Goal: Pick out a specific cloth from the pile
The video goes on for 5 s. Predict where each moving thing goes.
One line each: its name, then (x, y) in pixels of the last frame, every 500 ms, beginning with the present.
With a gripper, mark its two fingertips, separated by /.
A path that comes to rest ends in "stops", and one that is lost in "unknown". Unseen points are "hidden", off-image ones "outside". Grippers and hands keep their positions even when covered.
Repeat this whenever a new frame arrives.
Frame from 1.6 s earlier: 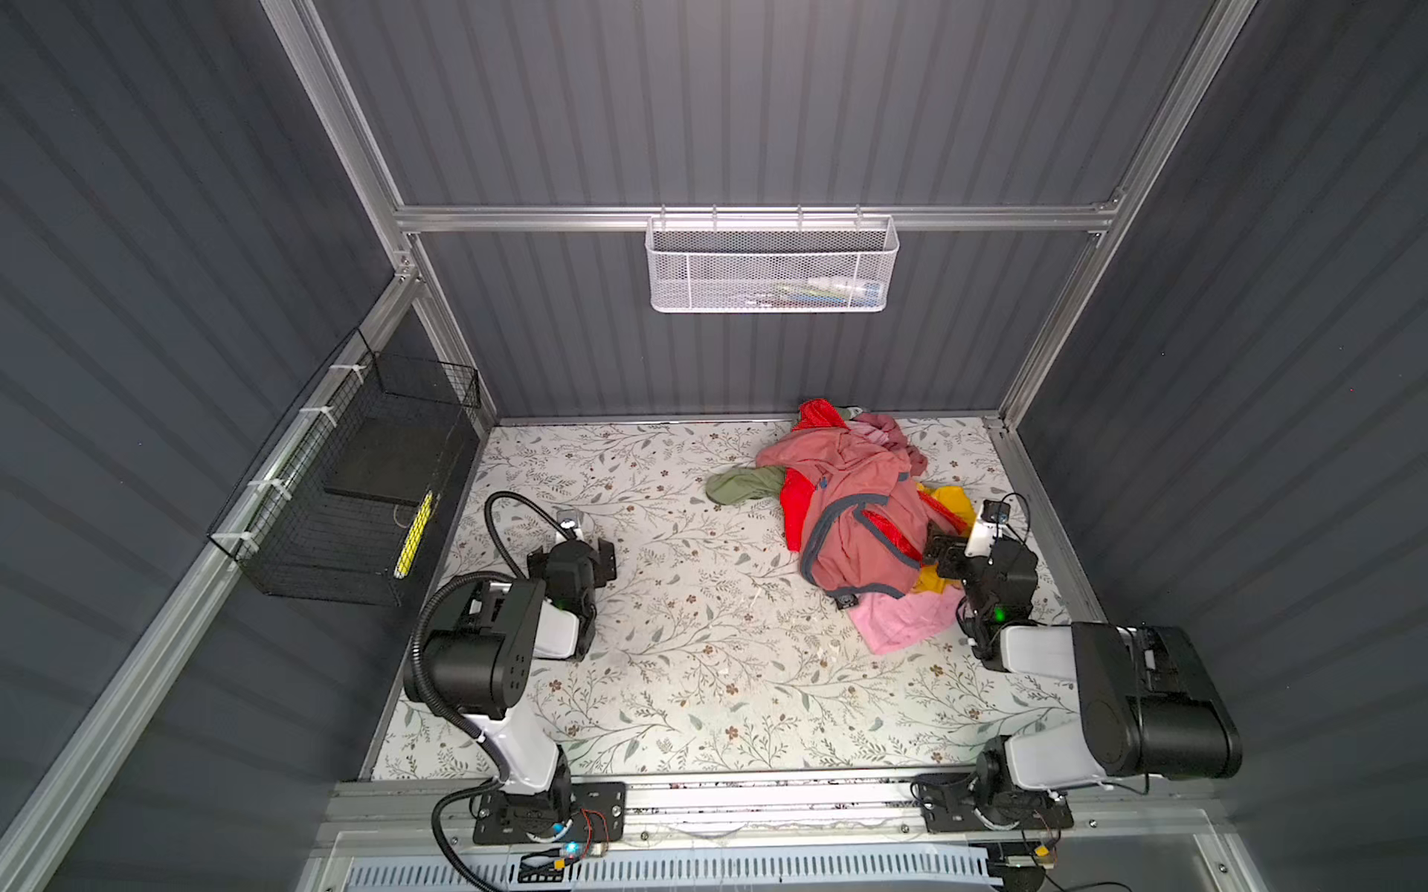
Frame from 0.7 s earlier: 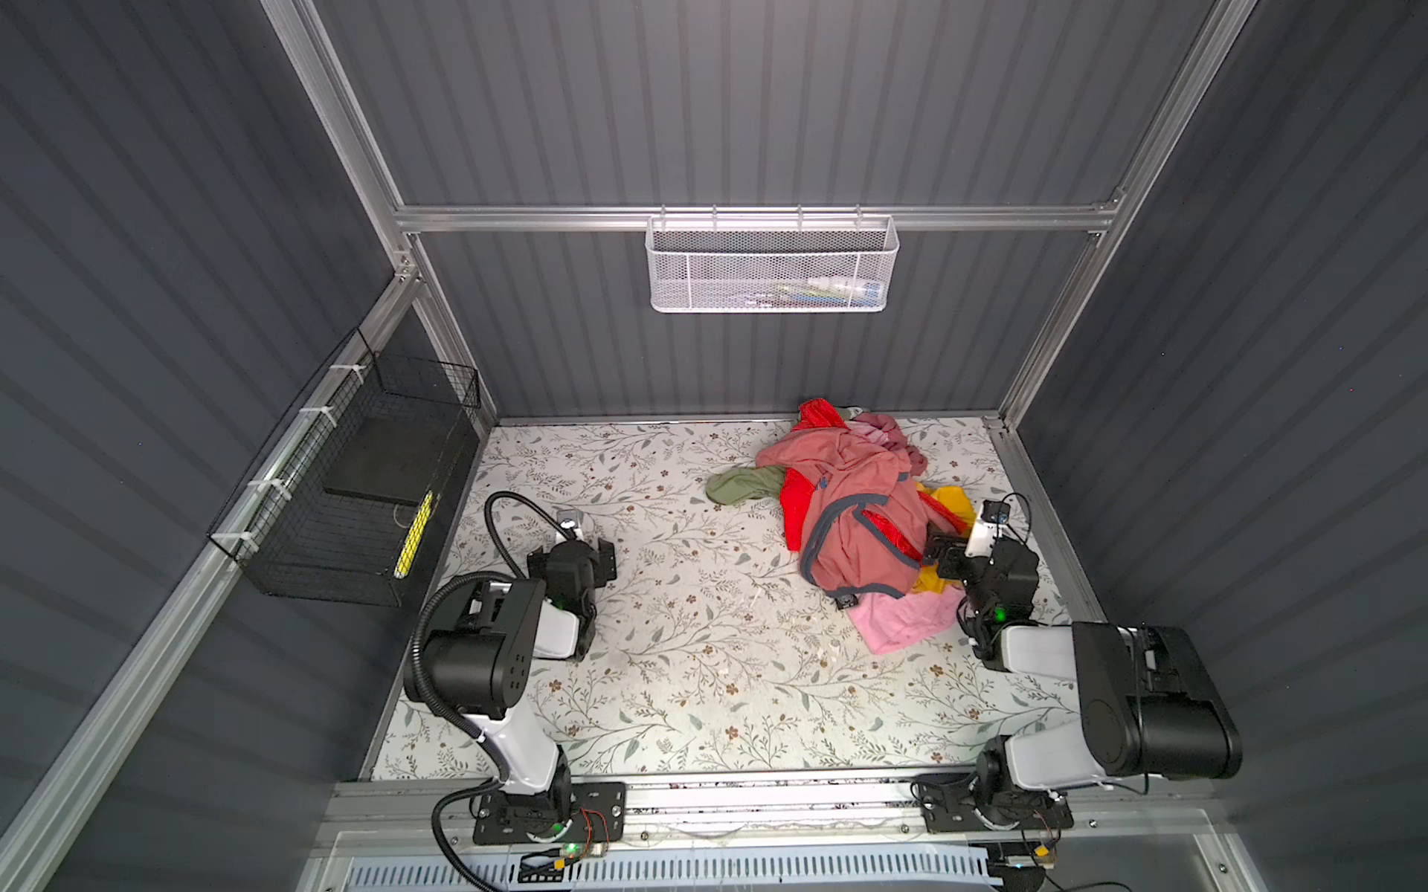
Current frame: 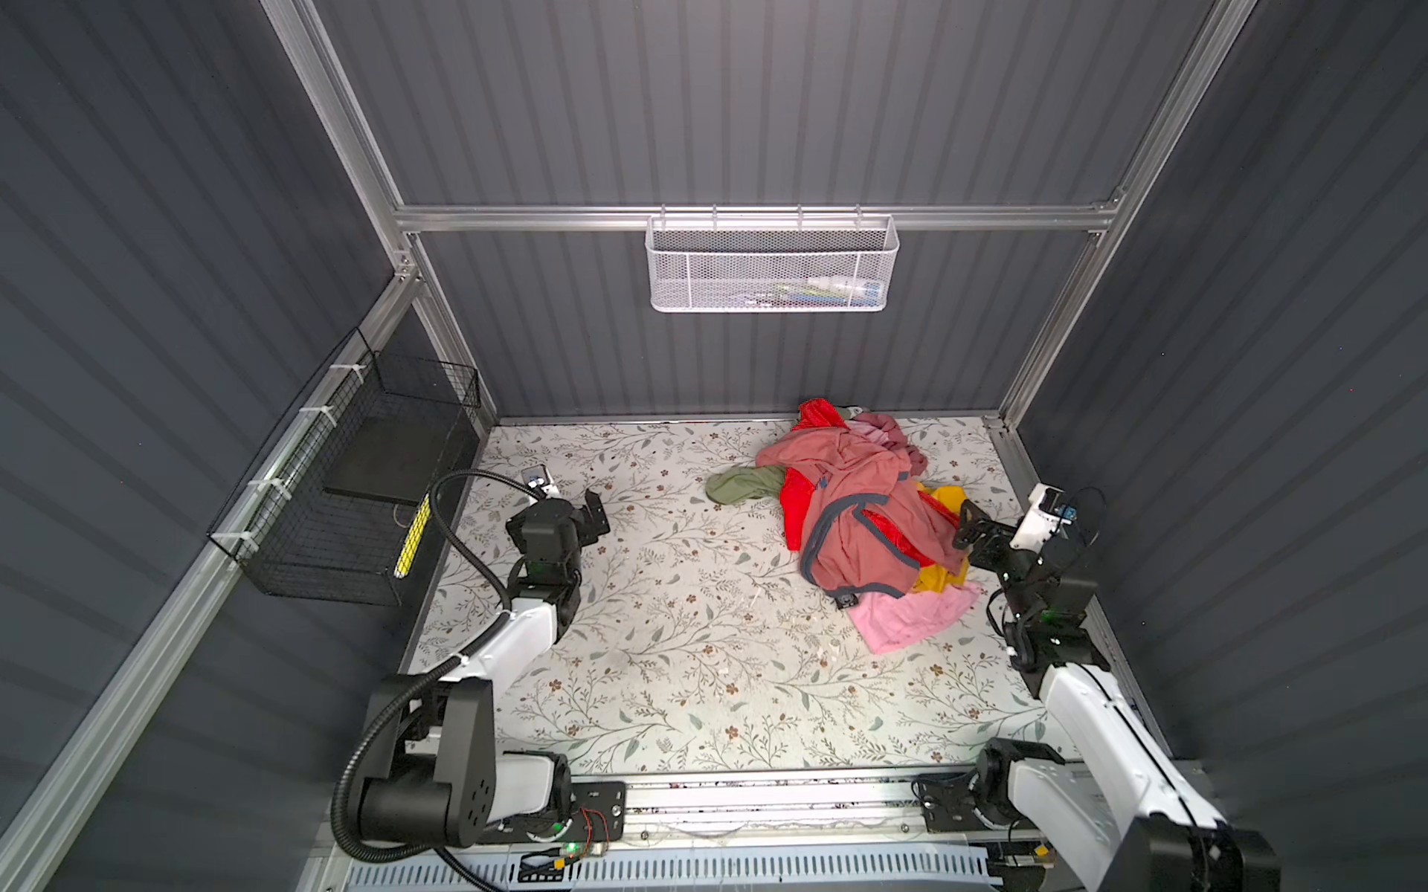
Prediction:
robot's left gripper: (534, 510)/(589, 494) (582, 536)/(636, 524) (574, 558)/(627, 544) (567, 566)/(621, 549) (562, 574)/(616, 556) stops
robot's right gripper: (964, 504)/(1017, 519) (900, 544)/(937, 551) (809, 536)/(851, 519) (758, 534)/(786, 502) (748, 517)/(766, 488) (771, 511)/(790, 484) (789, 514)/(799, 500) (797, 508)/(798, 506) (775, 516)/(799, 493) (792, 515)/(797, 511) (800, 510)/(802, 508)

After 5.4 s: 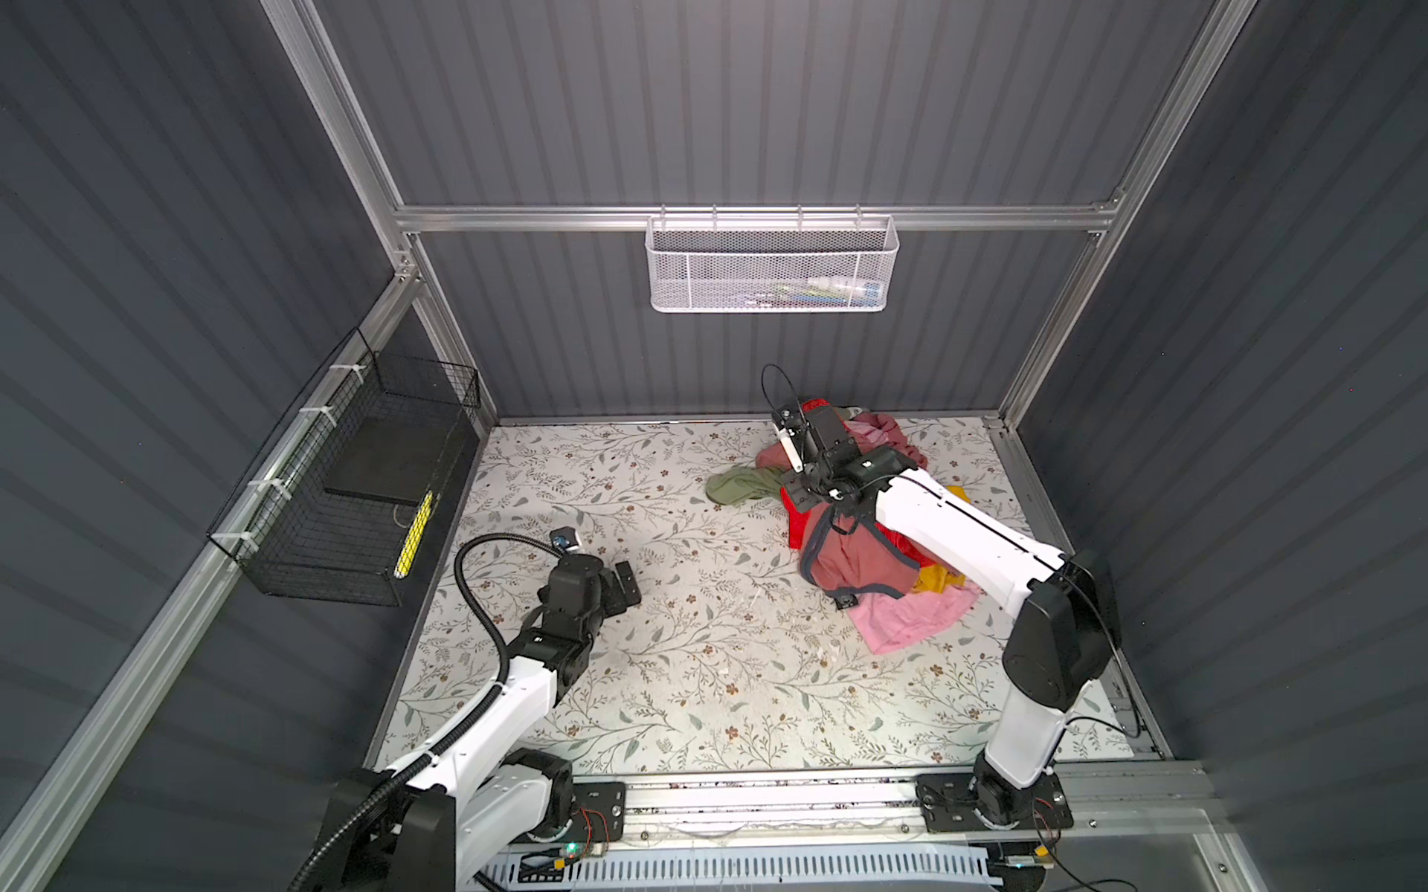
red cloth: (835, 486) (835, 486) (835, 486) (835, 486) (833, 480) (833, 471) (828, 470) (830, 489) (821, 515) stops
dusty pink shirt with grey trim: (861, 511) (861, 511) (861, 511) (861, 511) (860, 506) (866, 491) (870, 479) (877, 500) (872, 526) stops
robot's left gripper: (574, 584)/(627, 567) (696, 536)/(740, 539) (773, 520)/(799, 519) (805, 503)/(809, 502) (817, 491)/(819, 491) (850, 456)/(852, 457) (858, 419)/(859, 420) (873, 428)/(875, 429) (860, 502)/(861, 502) (845, 485)/(856, 490) (814, 496)/(835, 504)
robot's right gripper: (800, 474)/(803, 472) (804, 528)/(855, 506) (869, 537)/(928, 529) (878, 545)/(936, 539) (863, 554)/(916, 551) (854, 544)/(904, 545) (859, 540)/(910, 543) (880, 538)/(933, 543) (894, 547)/(946, 553) (858, 527)/(903, 532) (860, 524)/(882, 527)

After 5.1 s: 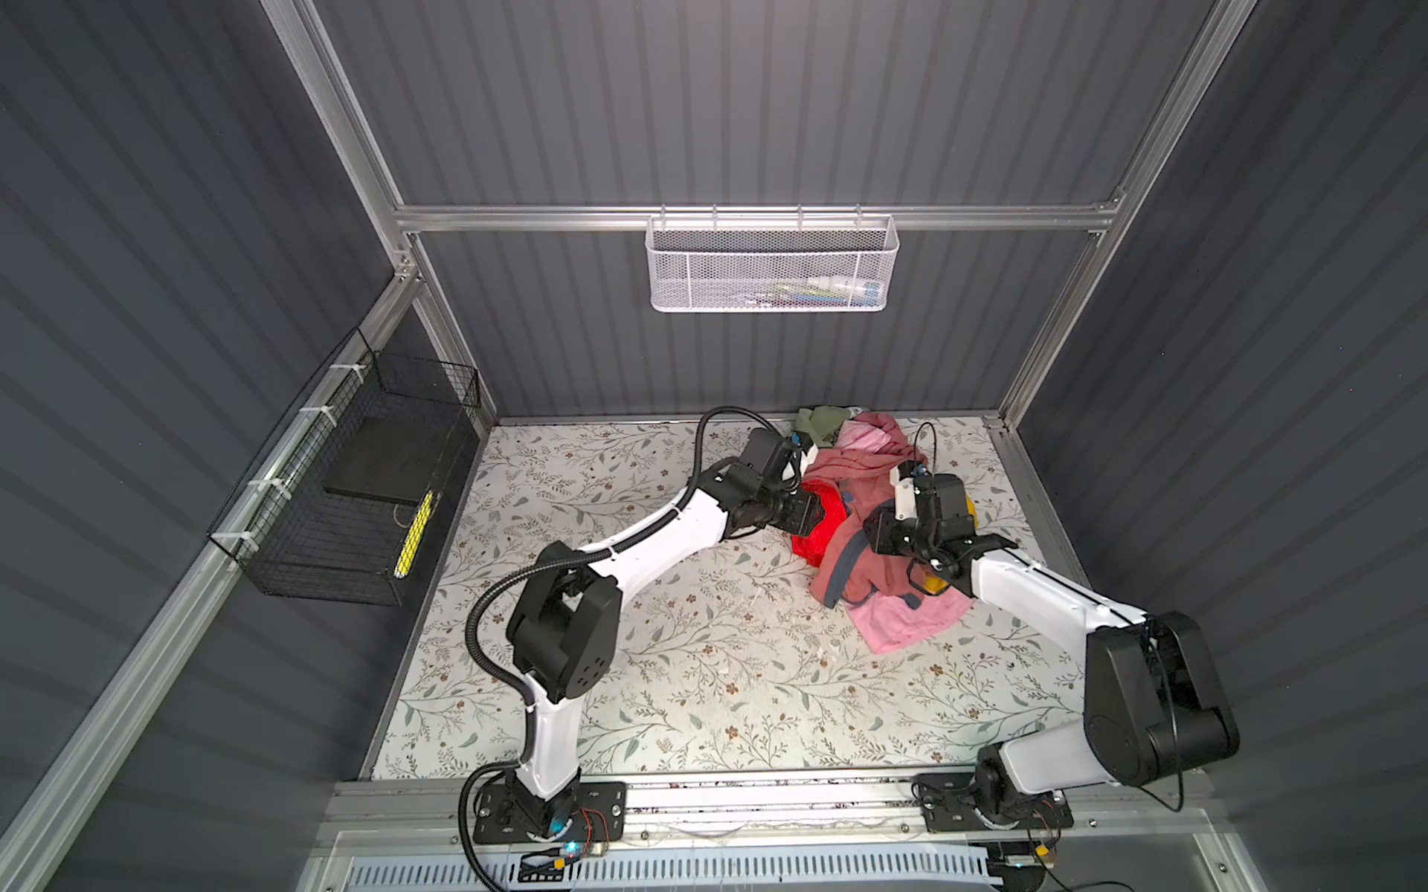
red cloth: (821, 517) (822, 517) (825, 509) (825, 470) (778, 452) (638, 460) (625, 490) (648, 534) (604, 544) (576, 546) (590, 560)
dusty pink shirt with grey trim: (868, 526) (869, 526) (872, 522) (882, 505) (882, 503) (863, 521) (849, 522) (830, 540) stops
robot's left gripper: (798, 507)/(824, 515) (811, 507)/(833, 512) (820, 495)/(822, 495) (784, 385)/(785, 385) (716, 351)/(718, 351) (637, 304)/(639, 305) (635, 376)/(636, 377) (586, 469)/(588, 469) (518, 481)/(520, 480) (518, 460)/(520, 460) (585, 488)/(586, 488)
robot's right gripper: (863, 524)/(879, 526) (868, 525)/(882, 527) (879, 528)/(893, 530) (900, 526)/(914, 531) (901, 528)/(927, 539) (906, 536)/(928, 545) (903, 520)/(950, 539) (916, 524)/(967, 543) (922, 531)/(976, 549) stops

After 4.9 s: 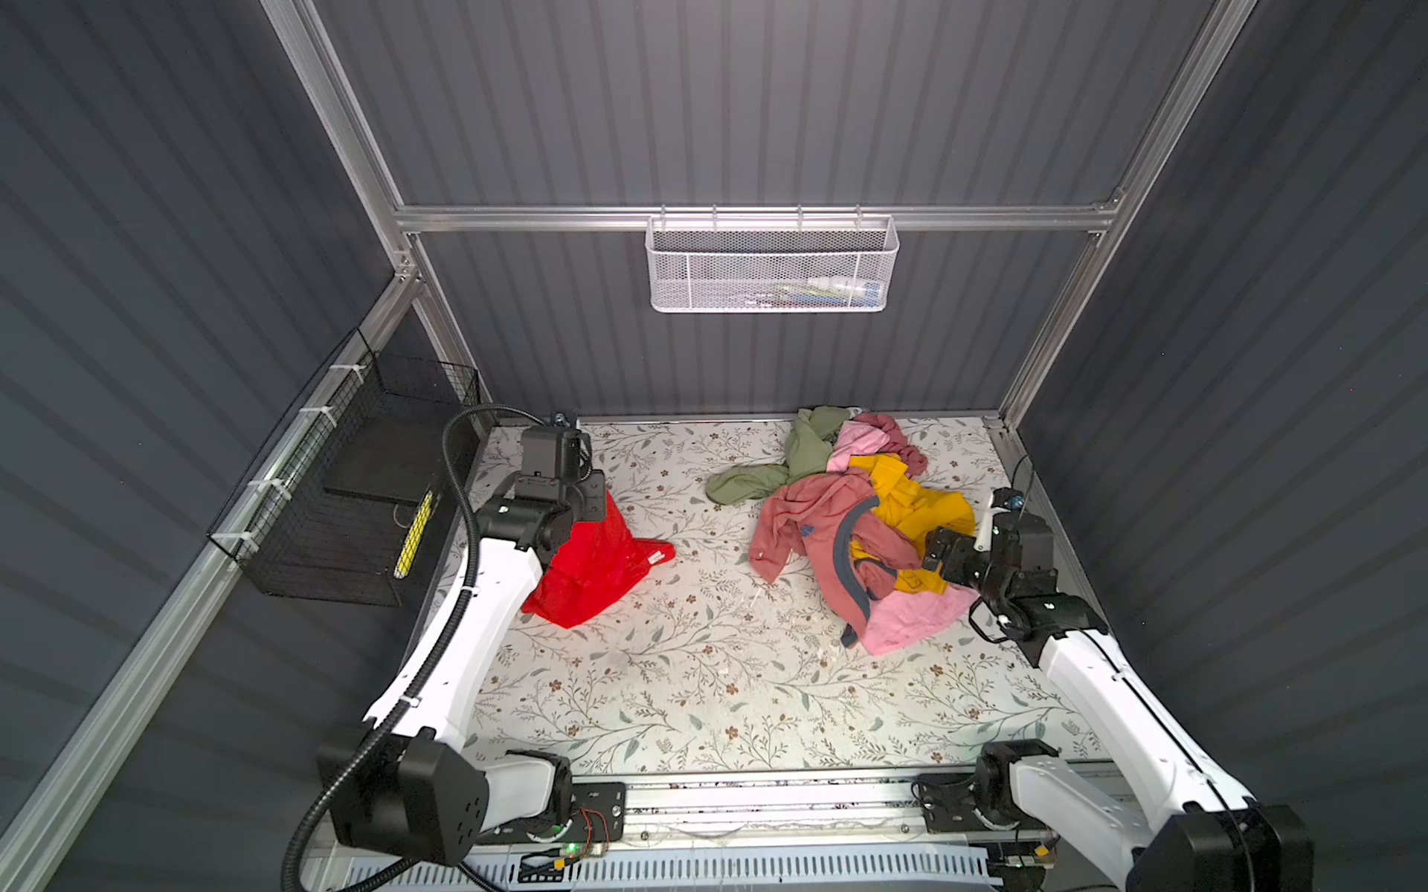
red cloth: (589, 560) (591, 566) (591, 571) (591, 573) (591, 573) (586, 575) (596, 562) (600, 547) (594, 514) stops
robot's left gripper: (576, 484)/(578, 484) (603, 526)/(605, 526) (582, 558)/(587, 557) (559, 568)/(599, 556) (545, 538)/(604, 525) (569, 573)/(624, 570) (599, 555)/(638, 552) (623, 546)/(629, 546) (613, 477)/(619, 477) (621, 499)/(636, 500) (600, 477)/(650, 476)

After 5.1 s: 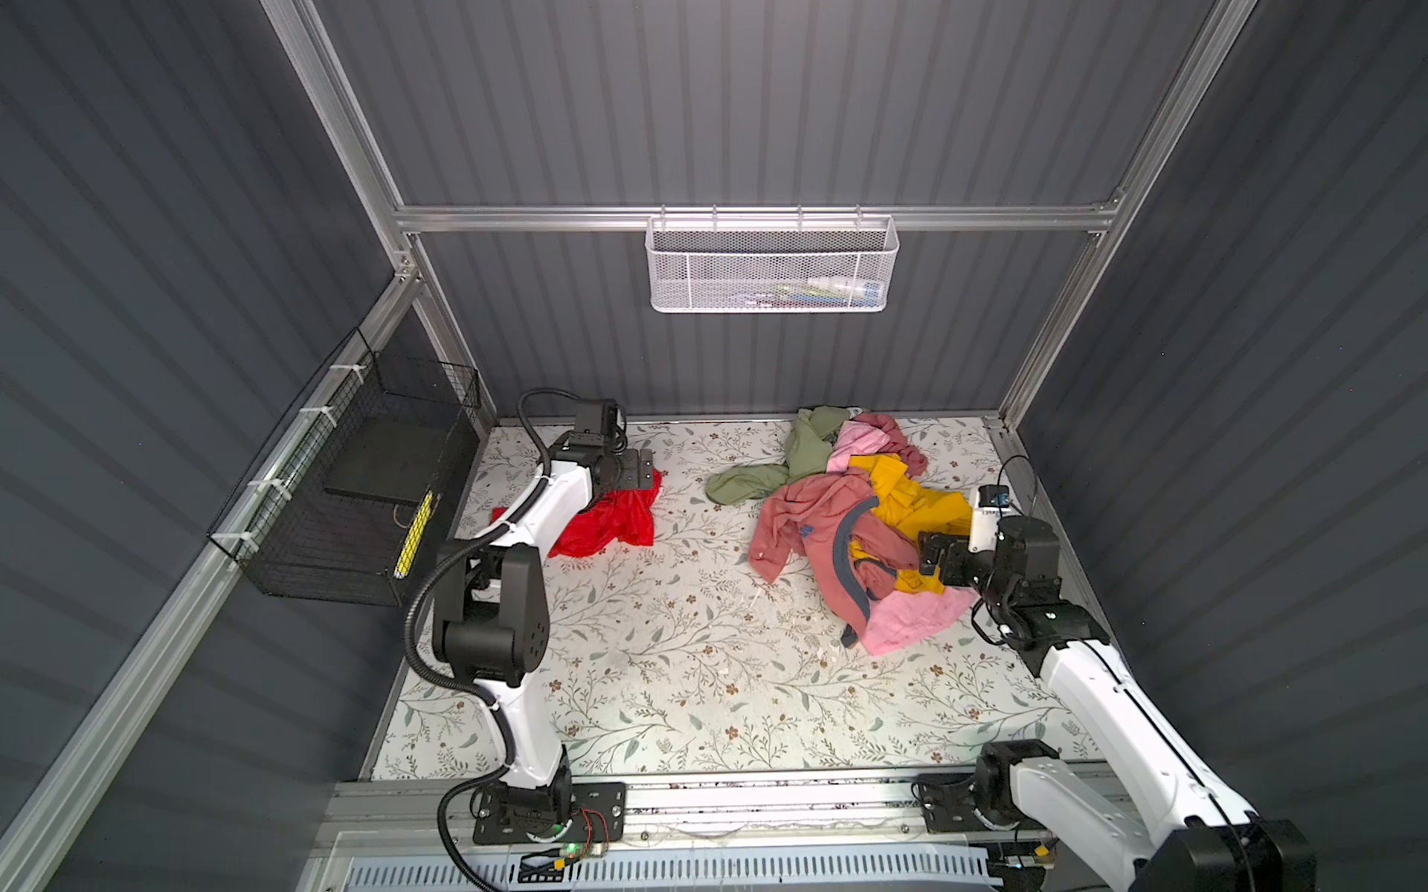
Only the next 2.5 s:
robot's left gripper: (596, 471)/(647, 470) (561, 520)/(618, 515) (538, 533)/(596, 522) (541, 543)/(597, 537) stops

